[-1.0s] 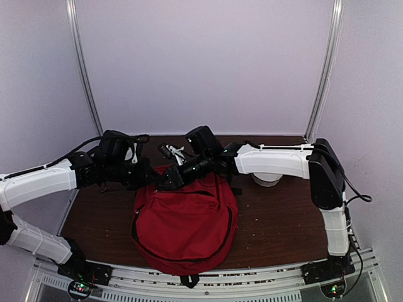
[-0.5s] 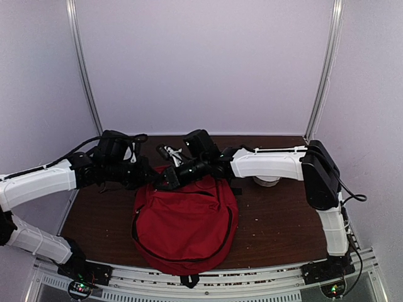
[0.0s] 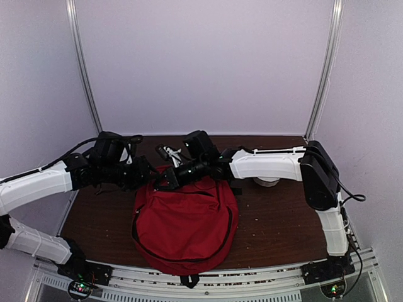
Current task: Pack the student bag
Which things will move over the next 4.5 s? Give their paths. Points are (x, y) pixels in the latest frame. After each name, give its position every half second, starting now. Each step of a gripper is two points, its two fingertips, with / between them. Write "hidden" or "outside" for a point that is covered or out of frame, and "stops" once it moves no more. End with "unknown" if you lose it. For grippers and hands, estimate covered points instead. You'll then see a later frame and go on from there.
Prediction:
robot's left gripper: (149, 181)/(159, 174) (147, 205)/(156, 198) (154, 203)/(162, 195) (154, 203)/(155, 203) (151, 203)/(151, 203) (149, 204)/(149, 204) (149, 205)/(149, 205) (142, 183)/(151, 182) (110, 133)/(127, 139) (99, 139)/(124, 148)
robot's right gripper: (155, 185)/(155, 185) (158, 186)/(158, 186) (157, 185)/(157, 185) (161, 189)/(161, 189) (186, 184)/(186, 184) (204, 182)/(204, 182) (209, 186)/(209, 186) (213, 169)/(218, 169) (273, 118)/(283, 116) (296, 135)/(317, 133)

